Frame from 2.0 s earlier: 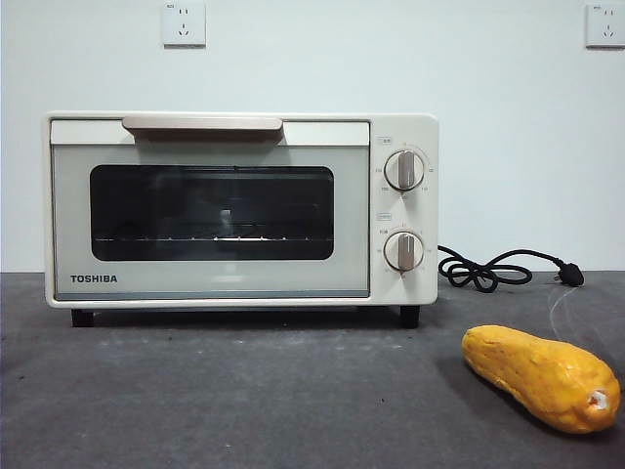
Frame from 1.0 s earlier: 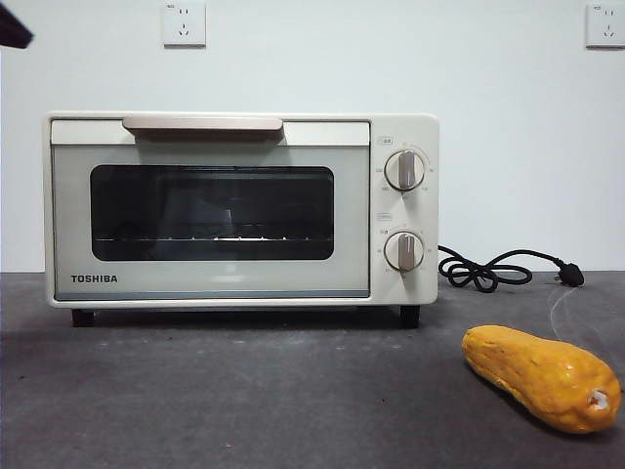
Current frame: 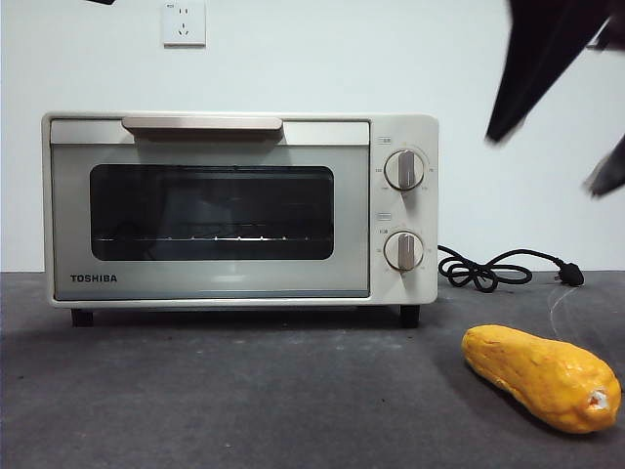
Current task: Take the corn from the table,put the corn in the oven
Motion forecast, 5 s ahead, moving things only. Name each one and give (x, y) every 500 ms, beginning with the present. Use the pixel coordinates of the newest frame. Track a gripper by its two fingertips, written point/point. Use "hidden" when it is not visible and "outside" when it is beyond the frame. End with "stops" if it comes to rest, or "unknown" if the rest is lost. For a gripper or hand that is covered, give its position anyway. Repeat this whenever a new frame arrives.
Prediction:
yellow corn cob: (543, 378) (543, 378) (528, 357) (474, 217) (471, 2) (478, 3) (478, 4) hidden (211, 114) (215, 184) (216, 212)
oven door with glass window: (211, 209) (211, 209) (211, 209) (211, 209) (211, 209) (210, 209) (197, 230) (198, 322) stops
left gripper: (108, 3)/(114, 0) (106, 12)/(113, 4) (112, 19)/(119, 10) (150, 42)/(157, 33) (175, 91)/(181, 85) (182, 118)/(193, 115) (151, 92)/(160, 88) outside outside outside outside
right gripper: (493, 140)/(592, 191) (467, 314)/(574, 326) (472, 346)/(542, 341) (428, 271)/(481, 267) outside outside outside outside (187, 114)/(221, 108) (199, 196)/(220, 171) (213, 223)/(222, 195)

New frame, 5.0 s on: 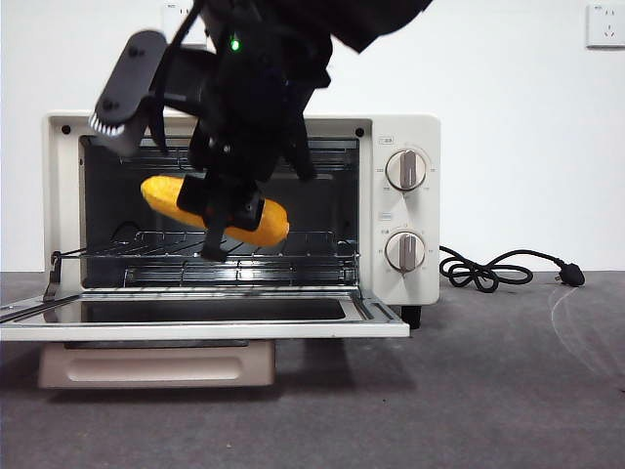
yellow corn cob: (216, 211) (224, 224) (229, 225) (229, 225) (229, 225) (229, 225) (229, 225) (229, 225) (230, 224) (231, 217) (237, 211)
oven door with glass window: (198, 322) (198, 322) (198, 322) (198, 322) (198, 322) (198, 322) (198, 322) (198, 322) (198, 320) (195, 289) (201, 218)
right gripper: (213, 223)/(222, 194) (216, 237)/(228, 201) (176, 167)/(189, 156) (278, 43)/(286, 41) (388, 38)/(396, 40) (445, 44)/(453, 49) (468, 50)/(477, 57) stops

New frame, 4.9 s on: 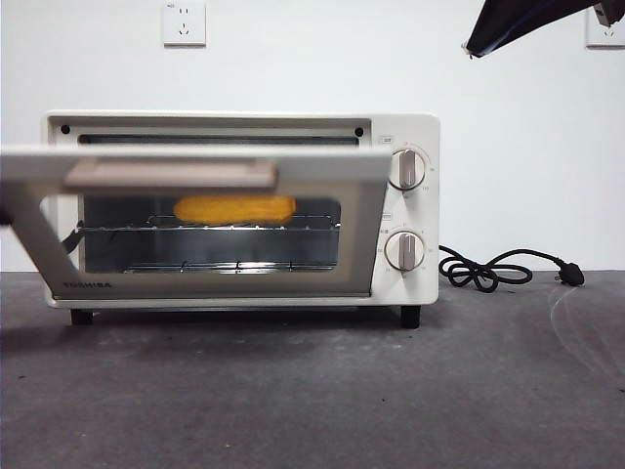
oven door with glass window: (198, 221) (211, 209) stops
left gripper: (8, 224)/(12, 218) (39, 132)/(43, 127) (60, 94)/(65, 89) (19, 17)/(27, 11) (7, 20)/(13, 15) (8, 18)/(18, 12) (19, 29)/(32, 22) outside outside outside outside
right gripper: (468, 49)/(477, 56) (469, 50)/(478, 57) (469, 50)/(478, 57) (469, 50)/(478, 57) (467, 48)/(476, 55) (466, 47)/(476, 54) (474, 57)/(484, 63) (501, 78)/(513, 83) (514, 87)/(527, 92) stops

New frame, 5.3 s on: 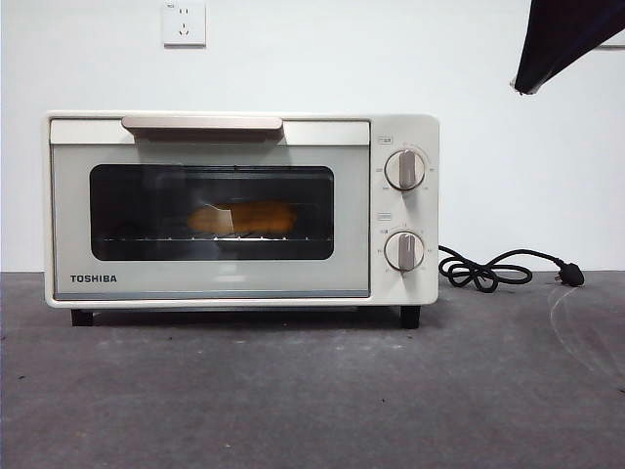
right gripper: (516, 88)/(528, 93) (517, 86)/(529, 91) (556, 28)/(564, 34) outside outside outside outside outside outside outside outside

